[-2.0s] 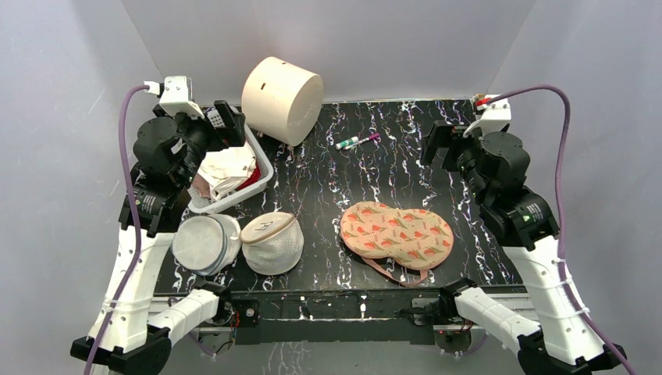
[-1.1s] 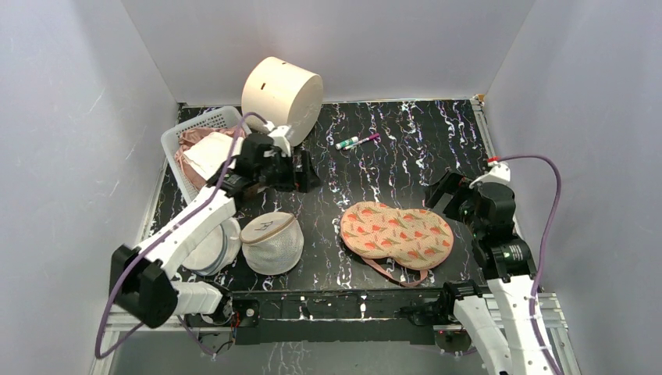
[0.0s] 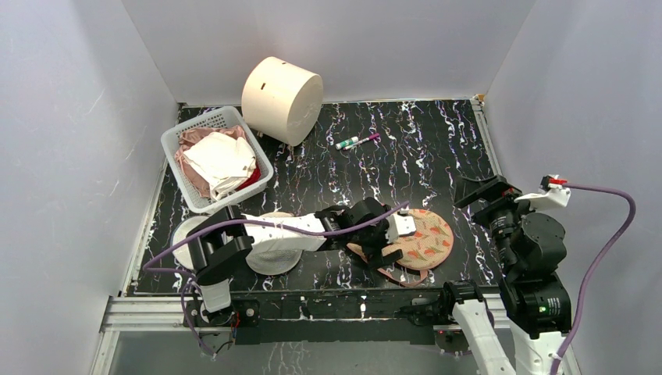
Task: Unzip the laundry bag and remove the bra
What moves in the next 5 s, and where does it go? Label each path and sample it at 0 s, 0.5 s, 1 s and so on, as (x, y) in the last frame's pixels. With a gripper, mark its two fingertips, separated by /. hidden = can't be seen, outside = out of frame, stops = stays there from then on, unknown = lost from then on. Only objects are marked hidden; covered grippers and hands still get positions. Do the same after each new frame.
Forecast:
peach patterned laundry bag: (397, 234) (393, 230) (382, 207) (379, 200) (378, 200) (383, 203) (407, 212) (419, 214) (418, 216) (379, 216) (370, 214)
robot's left gripper: (384, 234)/(391, 262) (370, 226)/(378, 248) (355, 206)/(367, 221) (355, 206)/(374, 223) (331, 166)/(357, 186) (309, 155)/(339, 173) (307, 154)/(337, 171) (308, 155)/(338, 173) (310, 158)/(339, 175) (312, 159)/(341, 176) (326, 163)/(352, 184)
robot's right gripper: (458, 177)/(486, 191) (452, 178)/(479, 192) (448, 179)/(475, 193) (430, 186)/(456, 199) (391, 192)/(411, 205) (333, 200)/(357, 208) (352, 217)/(377, 225) (402, 195)/(428, 209) (403, 186)/(429, 198) (351, 190)/(377, 193) (351, 170)/(378, 173)

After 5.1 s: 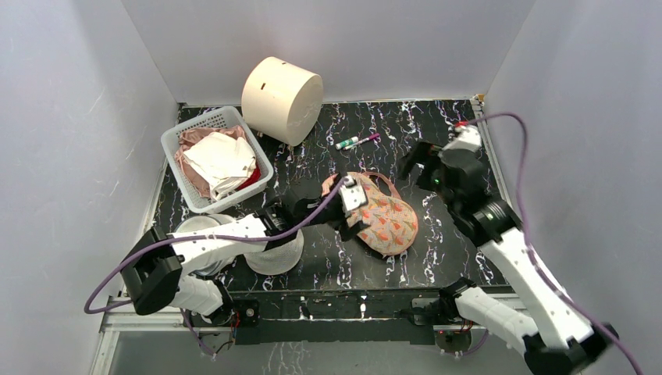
peach patterned laundry bag: (370, 213) (369, 212) (368, 207) (366, 201) (363, 193) (358, 186) (358, 198) (361, 202) (360, 202) (350, 194) (340, 186)
robot's left gripper: (361, 194)/(370, 225) (374, 248)/(370, 269) (377, 239)/(376, 259) (374, 231)/(374, 231) (369, 214)/(369, 214) (358, 196)/(358, 196) (363, 197)/(375, 225) (374, 218)/(377, 244) (374, 225)/(377, 240) (368, 214)/(368, 214) (356, 197)/(356, 197)
robot's right gripper: (400, 161)/(430, 168) (433, 164)/(464, 173) (423, 172)/(454, 180) (422, 173)/(452, 181) (407, 196)/(435, 204) (391, 211)/(415, 222) (409, 191)/(433, 204) (425, 191)/(449, 204) (427, 192)/(452, 206) (414, 198)/(439, 210) (380, 215)/(393, 216)

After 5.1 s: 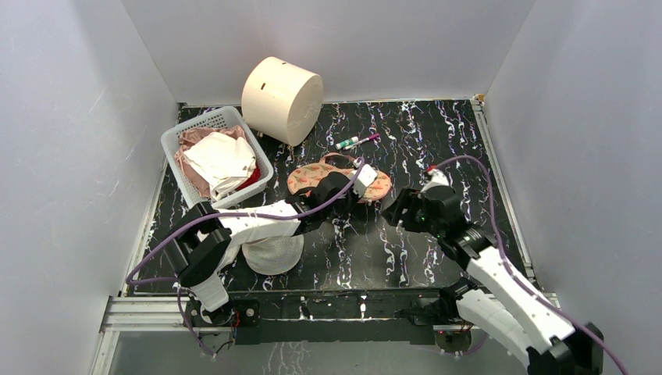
robot's left gripper: (356, 196)/(356, 196) (357, 201)/(357, 201) (357, 202)/(357, 202) (358, 202)/(358, 202) (358, 201)/(358, 201) (356, 198)/(356, 198) (354, 196)/(359, 203) (366, 203)/(373, 218) (365, 205)/(368, 211) (367, 207)/(367, 207) (371, 212)/(371, 212)
robot's right gripper: (384, 213)/(399, 216) (367, 210)/(376, 210) (367, 209)/(373, 209) (367, 207)/(370, 207) (372, 205)/(372, 205) (388, 205)/(388, 205) (387, 201)/(387, 201) (378, 204)/(378, 204) (375, 210)/(375, 210) (377, 208)/(377, 208) (396, 201)/(396, 201)

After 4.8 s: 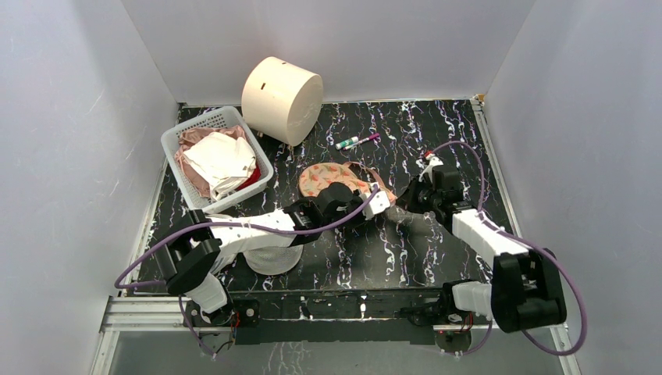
peach patterned laundry bag: (345, 189) (354, 192) (347, 197) (345, 197) (355, 200) (373, 206) (366, 206) (359, 209) (359, 209) (360, 212) (359, 217)
robot's left gripper: (371, 213)/(371, 213) (361, 200)/(370, 221) (367, 207)/(376, 231) (366, 212)/(368, 216) (365, 211)/(365, 211) (366, 208)/(366, 208) (363, 205)/(369, 221) (363, 210)/(365, 214) (364, 211)/(364, 211) (365, 210)/(365, 210) (364, 208)/(367, 215)
robot's right gripper: (397, 201)/(397, 201) (399, 196)/(399, 196) (379, 212)/(379, 212) (373, 215)/(373, 215) (380, 212)/(380, 212) (397, 209)/(397, 209) (384, 205)/(384, 205) (370, 213)/(370, 213) (371, 212)/(371, 212) (391, 203)/(391, 203) (392, 205)/(392, 205)

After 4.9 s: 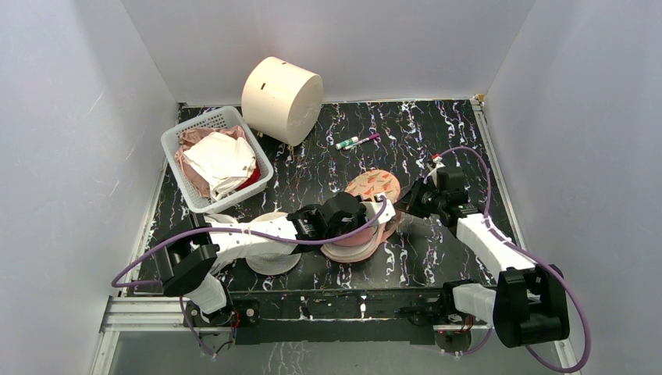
peach patterned laundry bag: (361, 215) (355, 220) (351, 224) (351, 225) (352, 225) (352, 226) (351, 228) (350, 228) (348, 226) (349, 217) (350, 204)
robot's left gripper: (366, 210)/(366, 210) (364, 207)/(369, 221) (365, 212)/(366, 213) (366, 211)/(366, 211) (369, 213)/(369, 213) (366, 213)/(370, 225) (372, 219)/(375, 234) (383, 220)/(388, 251) (377, 226)/(381, 236) (369, 217)/(372, 226) (374, 219)/(380, 237)
robot's right gripper: (395, 205)/(395, 205) (384, 206)/(384, 206) (373, 214)/(373, 214) (383, 209)/(383, 209) (413, 201)/(413, 201) (403, 213)/(403, 213) (398, 220)/(398, 220) (398, 217)/(398, 217) (397, 217)/(397, 217) (397, 219)/(397, 219) (388, 225)/(388, 225)

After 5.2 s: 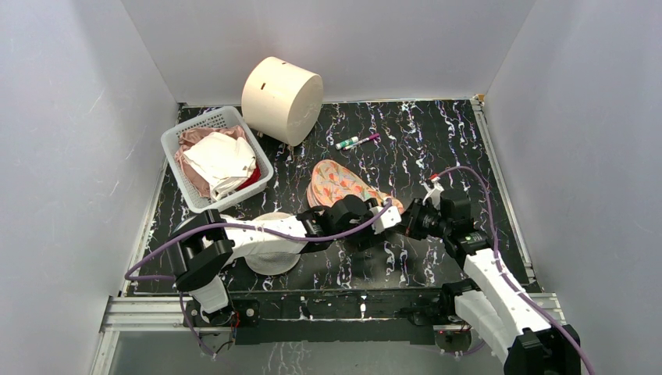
peach patterned laundry bag: (351, 199) (347, 198) (345, 197) (337, 198) (337, 198) (339, 199) (351, 213) stops
robot's left gripper: (374, 220)/(379, 237) (374, 229)/(374, 231) (367, 219)/(367, 219) (359, 206)/(359, 206) (358, 208)/(358, 208) (367, 208)/(368, 212) (351, 185)/(369, 215) (282, 140)/(314, 152) (258, 134)/(291, 141) stops
robot's right gripper: (386, 226)/(386, 226) (378, 230)/(378, 230) (381, 220)/(381, 220) (390, 212)/(390, 212) (389, 207)/(389, 207) (398, 197)/(410, 200) (407, 183)/(429, 188) (358, 215)/(382, 209) (337, 244)/(352, 231) (346, 245)/(355, 235) (349, 240)/(352, 236)

